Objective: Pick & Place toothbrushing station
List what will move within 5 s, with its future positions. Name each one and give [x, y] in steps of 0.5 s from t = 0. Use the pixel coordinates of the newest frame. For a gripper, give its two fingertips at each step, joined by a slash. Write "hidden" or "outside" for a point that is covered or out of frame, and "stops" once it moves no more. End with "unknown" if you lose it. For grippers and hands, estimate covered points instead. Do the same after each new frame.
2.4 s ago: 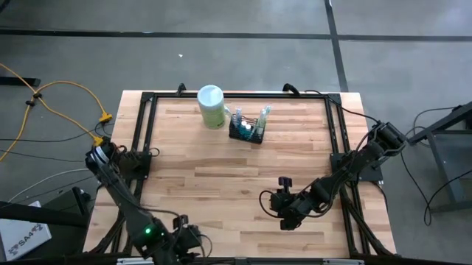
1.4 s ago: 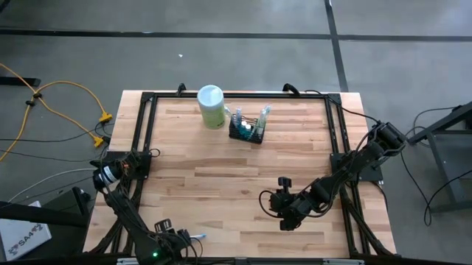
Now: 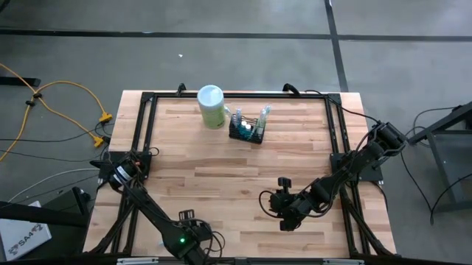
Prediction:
blue and white toothbrush: [182, 239] [182, 239] [182, 240] [182, 240] [182, 240] hidden [199, 215] [213, 212] [228, 213] [233, 211] [235, 211]
robot's left gripper: [194, 228]/[195, 238] [193, 232]/[194, 242] [194, 236]/[195, 239] [194, 238]/[194, 238] [197, 236]/[197, 236] [207, 221]/[207, 221] [210, 207]/[210, 208] [227, 211]/[227, 212] [238, 217]/[238, 218] [245, 227]/[245, 228] [242, 225]/[242, 225]
robot's right gripper: [269, 210]/[269, 202] [269, 210]/[269, 203] [269, 210]/[269, 203] [269, 210]/[269, 203] [269, 210]/[269, 203] [269, 210]/[269, 203] [269, 210]/[269, 203] [268, 211]/[267, 203] [264, 206]/[264, 199] [262, 207]/[263, 200] [258, 210]/[258, 202]

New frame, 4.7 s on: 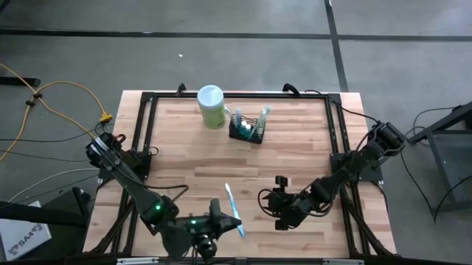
blue and white toothbrush: [235, 211] [236, 211] [235, 219] [235, 221] [240, 216] [243, 213] stops
robot's left gripper: [241, 223]/[241, 224] [243, 225]/[243, 225] [239, 235]/[239, 235] [239, 235]/[239, 235] [243, 231]/[243, 231] [247, 227]/[247, 227] stops
robot's right gripper: [262, 207]/[263, 199] [256, 216]/[256, 208] [249, 221]/[248, 214] [243, 215]/[243, 209] [240, 209]/[240, 204] [239, 205]/[239, 200] [237, 200]/[237, 196] [237, 200]/[237, 195] [237, 200]/[237, 195] [237, 199]/[237, 198] [237, 201]/[237, 200]

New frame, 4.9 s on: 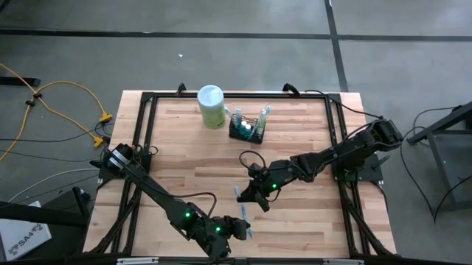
blue and white toothbrush: [244, 212] [244, 212] [243, 211] [243, 211] [241, 189] [239, 167] [237, 145] [238, 132] [238, 124] [238, 122] [238, 120]
robot's left gripper: [249, 227]/[249, 227] [249, 227]/[248, 227] [251, 229]/[248, 229] [251, 231]/[246, 231] [247, 237]/[242, 238] [243, 238]/[239, 243] [237, 237]/[233, 244] [229, 239]/[226, 245] stops
robot's right gripper: [237, 201]/[237, 200] [238, 201]/[237, 201] [238, 201]/[238, 201] [238, 201]/[238, 201] [236, 194]/[236, 194] [230, 169]/[230, 168] [227, 145]/[227, 145] [229, 124]/[230, 123] [230, 120]/[230, 120] stops

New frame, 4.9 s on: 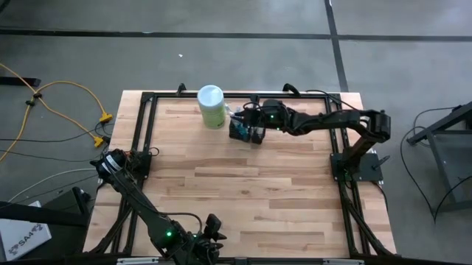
robot's right gripper: [230, 116]/[230, 116] [231, 114]/[231, 114] [233, 111]/[233, 111] [230, 115]/[230, 113] [229, 118]/[231, 114] [229, 118]/[231, 114] [229, 118]/[231, 114] [230, 120]/[231, 116] [234, 115]/[236, 110] [237, 119]/[239, 115] [250, 132]/[251, 127]

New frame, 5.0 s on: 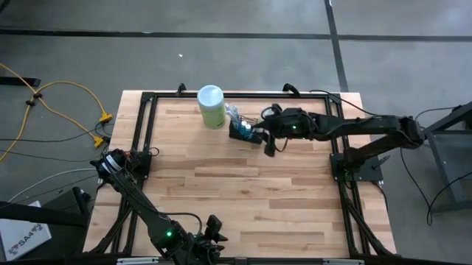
robot's left gripper: [228, 240]/[225, 247] [233, 233]/[231, 240] [241, 221]/[239, 229] [239, 199]/[238, 206] [257, 177]/[256, 184] [259, 162]/[257, 168] [252, 151]/[250, 157] [236, 152]/[234, 158] [232, 156]/[230, 162] [233, 160]/[231, 166] [233, 161]/[231, 167]
robot's right gripper: [250, 132]/[251, 127] [268, 150]/[268, 145] [279, 161]/[279, 156] [295, 160]/[296, 155] [305, 165]/[304, 160] [307, 160]/[306, 155] [305, 158]/[305, 153] [300, 158]/[300, 153] [297, 163]/[297, 159] [298, 172]/[296, 168] [294, 163]/[294, 159]

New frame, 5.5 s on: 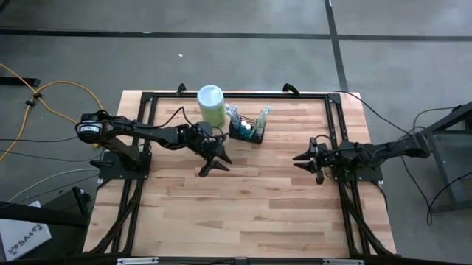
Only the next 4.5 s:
robot's left gripper: [232, 164]/[229, 170] [231, 154]/[228, 160] [210, 143]/[208, 148] [200, 148]/[199, 154] [196, 146]/[195, 152] [193, 139]/[194, 145] [190, 137]/[191, 143] [185, 129]/[187, 135] stops

